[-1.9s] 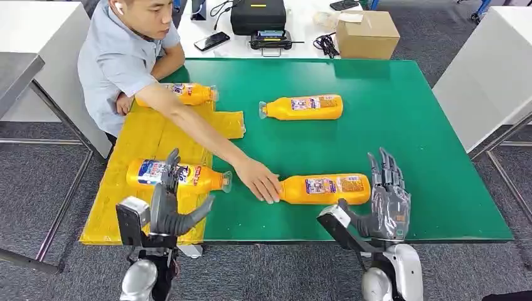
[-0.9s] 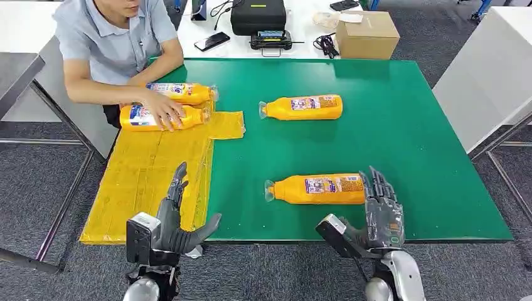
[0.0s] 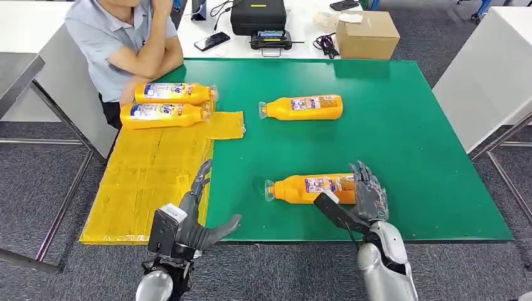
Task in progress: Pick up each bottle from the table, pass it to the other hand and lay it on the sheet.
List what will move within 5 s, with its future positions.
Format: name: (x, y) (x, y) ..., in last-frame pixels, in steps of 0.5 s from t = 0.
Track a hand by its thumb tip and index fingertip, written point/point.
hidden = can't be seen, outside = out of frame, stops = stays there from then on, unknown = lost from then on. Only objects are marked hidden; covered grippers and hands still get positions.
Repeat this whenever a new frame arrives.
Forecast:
orange detergent bottle: (319, 189) (319, 189) (319, 188) (319, 186) (319, 184) (320, 178) (318, 173) (314, 168) (286, 168) (257, 169) (239, 170)
left robot hand: (239, 216)/(209, 160) (244, 216)/(214, 161) (247, 217)/(219, 162) (251, 217)/(224, 162) (254, 218)/(229, 162) (259, 218)/(236, 162) (260, 216)/(235, 161) (258, 212)/(230, 159) (247, 209)/(224, 169) (240, 201)/(215, 170) (234, 186)/(202, 167)
right robot hand: (334, 206)/(352, 165) (326, 205)/(341, 165) (323, 203)/(338, 163) (319, 201)/(334, 162) (317, 199)/(331, 161) (319, 194)/(329, 162) (319, 190)/(327, 161) (317, 187)/(327, 158) (293, 190)/(300, 157) (268, 192)/(273, 156) (254, 195)/(258, 160)
human hand (seated man's right) on the left: (158, 2)/(165, 0) (165, 2)/(168, 0) (150, 4)/(148, 0) (136, 5)/(128, 1) (125, 8)/(113, 2) (128, 13)/(115, 8) (128, 16)/(114, 11) (125, 17)/(111, 12) (123, 13)/(108, 7) (122, 10)/(107, 5) (121, 9)/(107, 3)

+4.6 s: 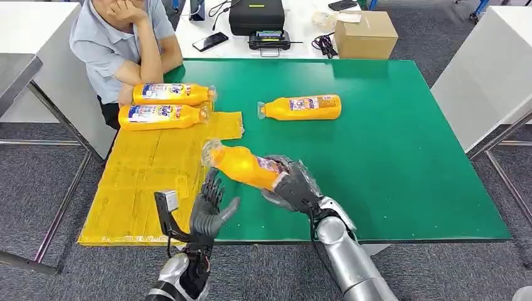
orange detergent bottle: (251, 170) (238, 171) (234, 179) (234, 179) (231, 177) (228, 174) (225, 171) (227, 171) (226, 174) (209, 174) (186, 176)
left robot hand: (239, 199)/(214, 170) (236, 187)/(205, 169) (248, 192)/(217, 177) (253, 198)/(223, 178) (250, 192)/(219, 176) (247, 187)/(216, 173) (242, 182)/(209, 168) (242, 184)/(212, 164) (235, 194)/(223, 153) (215, 192)/(212, 153) (197, 193)/(195, 159)
right robot hand: (263, 193)/(268, 156) (252, 197)/(256, 161) (249, 204)/(250, 167) (251, 207)/(251, 168) (249, 206)/(250, 167) (247, 205)/(247, 165) (244, 213)/(243, 162) (251, 218)/(253, 163) (260, 217)/(268, 163) (272, 212)/(283, 158) (283, 212)/(301, 159)

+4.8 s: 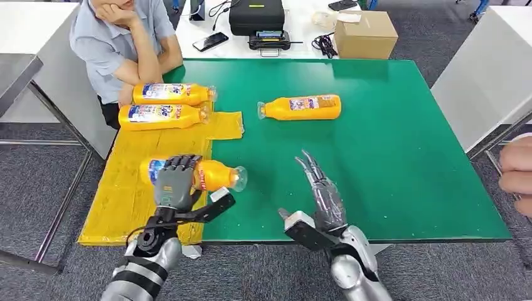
orange detergent bottle: (193, 175) (176, 179) (170, 175) (171, 168) (172, 167) (172, 167) (171, 166) (171, 166) (171, 166) (171, 166) (161, 142)
orange detergent bottle: (301, 108) (301, 108) (301, 108) (301, 108) (301, 108) (301, 108) (301, 108) (302, 121) (312, 186) stops
left robot hand: (199, 190)/(199, 156) (193, 197)/(188, 163) (185, 191)/(183, 160) (189, 186)/(183, 152) (190, 185)/(182, 150) (212, 196)/(211, 154) (236, 209)/(235, 160) (260, 224)/(250, 170) (273, 233)/(254, 177) (269, 229)/(246, 180) (274, 231)/(250, 180)
right robot hand: (280, 210)/(296, 158) (288, 214)/(308, 161) (295, 215)/(318, 164) (293, 216)/(314, 165) (294, 216)/(317, 165) (302, 218)/(329, 169) (311, 215)/(345, 170) (322, 204)/(363, 167) (324, 206)/(352, 161) (328, 202)/(348, 158) (332, 198)/(347, 164)
human hand (seated man's right) on the left: (111, 14)/(96, 9) (116, 13)/(101, 8) (117, 15)/(102, 10) (118, 16)/(103, 11) (120, 17)/(105, 12) (113, 9)/(101, 4) (167, 40)/(158, 43) (276, 120)/(269, 135) (275, 177)/(265, 194) (242, 157)/(236, 180) (182, 139)/(178, 155)
bystander's hand: (517, 143)/(501, 160) (492, 150)/(476, 168) (481, 146)/(465, 163) (499, 129)/(484, 147) outside outside outside outside outside outside outside

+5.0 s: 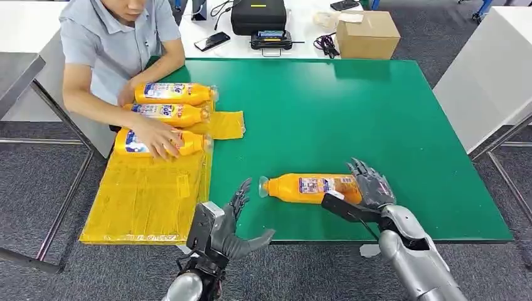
orange detergent bottle: (313, 188) (313, 188) (313, 188) (311, 186) (311, 186) (313, 182) (314, 180) (288, 183) (259, 177) (249, 178) (239, 180)
left robot hand: (274, 231)/(250, 180) (276, 231)/(254, 177) (279, 229)/(258, 175) (284, 230)/(266, 175) (290, 230)/(272, 173) (292, 230)/(273, 172) (288, 217)/(263, 163) (253, 190)/(218, 158) (249, 191)/(218, 165) (250, 191)/(218, 169) (251, 190)/(219, 172)
right robot hand: (332, 198)/(347, 164) (329, 199)/(343, 166) (322, 200)/(334, 165) (313, 198)/(321, 165) (310, 197)/(316, 164) (314, 195)/(316, 169) (321, 199)/(321, 165) (297, 205)/(298, 170) (271, 204)/(271, 165) (261, 206)/(262, 167) (253, 209)/(253, 169)
human hand (seated man's right) on the left: (182, 139)/(178, 155) (187, 79)/(189, 88) (199, 45)/(205, 49) stops

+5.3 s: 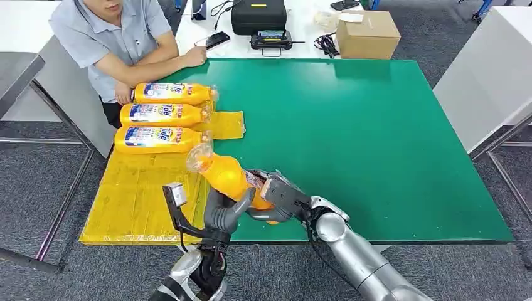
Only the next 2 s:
orange detergent bottle: (234, 182) (234, 182) (228, 180) (222, 177) (219, 176)
left robot hand: (253, 189)/(219, 173) (252, 186)/(219, 172) (247, 182)/(213, 169) (241, 180)/(204, 169) (239, 182)/(199, 170)
right robot hand: (249, 211)/(249, 171) (246, 211)/(249, 171) (245, 217)/(245, 170) (252, 228)/(250, 171) (260, 232)/(259, 176)

